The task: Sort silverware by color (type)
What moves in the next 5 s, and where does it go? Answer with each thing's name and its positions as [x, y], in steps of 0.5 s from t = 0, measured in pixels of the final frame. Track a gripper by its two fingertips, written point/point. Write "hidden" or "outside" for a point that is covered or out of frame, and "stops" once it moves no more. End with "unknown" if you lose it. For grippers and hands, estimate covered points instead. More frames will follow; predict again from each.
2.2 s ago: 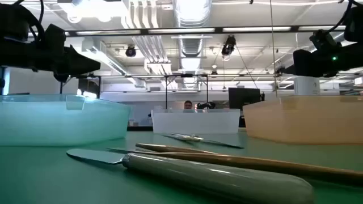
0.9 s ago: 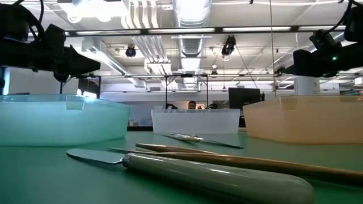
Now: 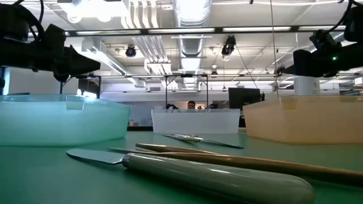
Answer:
robot's right gripper: [284, 78]/[286, 77] [284, 76]/[286, 75] [283, 74]/[285, 75] [282, 75]/[284, 77] [287, 91]/[291, 92] [269, 97]/[276, 97] [279, 115]/[287, 114] [278, 130]/[284, 128] [277, 134]/[280, 134] [273, 126]/[275, 126] [250, 82]/[252, 83]

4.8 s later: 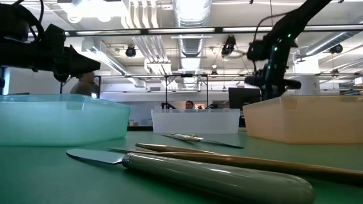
cream-handled knife: hidden [229, 63] [207, 86] hidden hidden hidden hidden hidden hidden hidden hidden
robot's right gripper: [265, 105]/[268, 105] [221, 44]/[223, 45] [200, 72]/[201, 73] [194, 72]/[197, 75] [227, 81]/[231, 83] [263, 97]/[268, 98] [284, 118]/[289, 117] [285, 130]/[290, 130] [290, 140]/[292, 140] [284, 115]/[286, 115] [227, 66]/[229, 67]

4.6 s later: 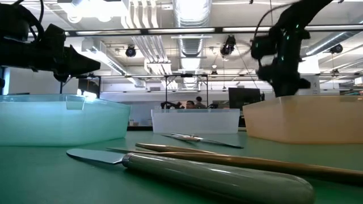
cream-handled knife: hidden hidden [199, 88] [201, 99] [203, 112] hidden hidden hidden hidden hidden hidden
robot's right gripper: [278, 105]/[280, 106] [218, 63]/[220, 65] [207, 93]/[209, 95] [206, 101]/[207, 101] [206, 93]/[212, 97] [202, 88]/[208, 91] [187, 103]/[197, 107] [170, 131]/[181, 134] [168, 128]/[177, 130] [161, 127]/[171, 129] [160, 127]/[169, 129]

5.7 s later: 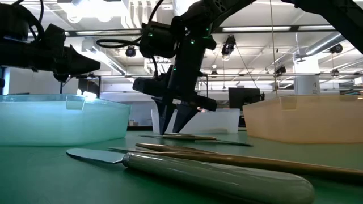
grey-handled silver knife: [206, 140] [203, 137] [200, 135] [201, 134] [205, 134] [207, 133] [246, 77] [290, 59] [323, 72] hidden hidden
robot's right gripper: [164, 133]/[174, 135] [171, 149]/[176, 149] [170, 137]/[170, 137] [172, 143]/[172, 143] [169, 146]/[173, 146] [168, 137]/[169, 137] [182, 76]/[183, 77] [262, 58]/[262, 59] [288, 97]/[288, 98] [293, 114]/[291, 114] [311, 83]/[314, 86]

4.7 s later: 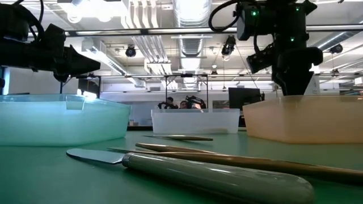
cream-handled knife: hidden hidden hidden hidden hidden hidden hidden hidden [335, 53] [292, 46] [227, 52]
robot's right gripper: [293, 109]/[291, 109] [355, 74]/[360, 77] outside outside outside outside outside outside outside [297, 52]/[297, 55] [218, 56]/[219, 57]

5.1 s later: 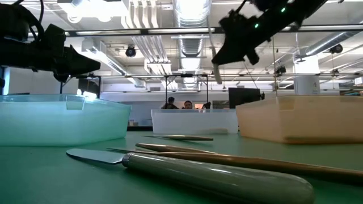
cream-handled knife: [214, 53] [199, 88] hidden hidden hidden hidden hidden hidden hidden hidden hidden
robot's right gripper: [213, 62]/[215, 63] [201, 93]/[202, 93] [217, 104]/[218, 103] [262, 75]/[263, 76] [354, 93]/[354, 94] outside outside outside stops

